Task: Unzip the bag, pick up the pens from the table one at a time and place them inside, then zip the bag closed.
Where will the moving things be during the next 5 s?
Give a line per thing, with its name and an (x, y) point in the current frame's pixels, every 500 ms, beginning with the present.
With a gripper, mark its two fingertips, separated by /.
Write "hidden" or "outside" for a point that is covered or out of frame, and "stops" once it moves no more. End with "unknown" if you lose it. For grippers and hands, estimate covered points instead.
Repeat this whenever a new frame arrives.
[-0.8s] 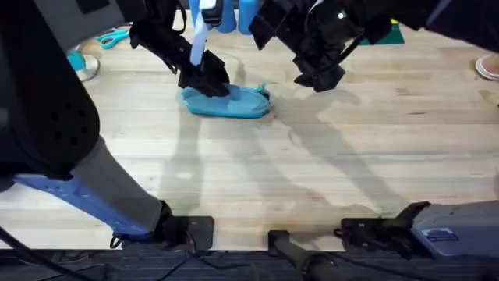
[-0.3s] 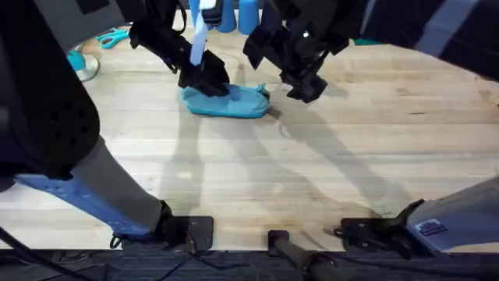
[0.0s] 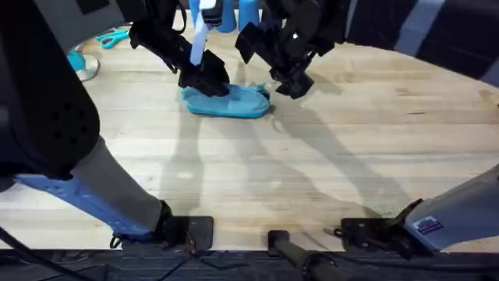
teal zippered pencil bag: (226, 101) (226, 101) (226, 101) (226, 101) (230, 100) (237, 99) (244, 98) (240, 99) (231, 101) stops
robot's left gripper: (230, 90)/(230, 90) (230, 90)/(230, 90) (230, 89)/(230, 89) (230, 89)/(230, 90) (235, 88)/(235, 88) (242, 87)/(242, 87) (245, 86)/(245, 86) (233, 89)/(233, 89) stops
robot's right gripper: (251, 61)/(279, 88) (245, 72)/(271, 96) (257, 84)/(261, 88) (260, 87)/(260, 87) (268, 81)/(268, 81) (280, 80)/(280, 81) (292, 78)/(292, 78) (326, 78)/(326, 78) (328, 79)/(328, 79) (295, 36)/(325, 54) (285, 65)/(322, 55)

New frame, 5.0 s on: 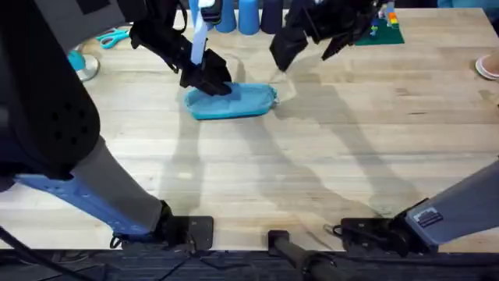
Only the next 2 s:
robot's left gripper: (232, 89)/(232, 89) (232, 89)/(232, 89) (231, 75)/(229, 104) (225, 53)/(231, 82) (176, 29)/(209, 53)
robot's right gripper: (285, 65)/(322, 55) (288, 77)/(325, 62) (288, 76)/(325, 60) (293, 73)/(330, 55) (341, 36)/(394, 10)

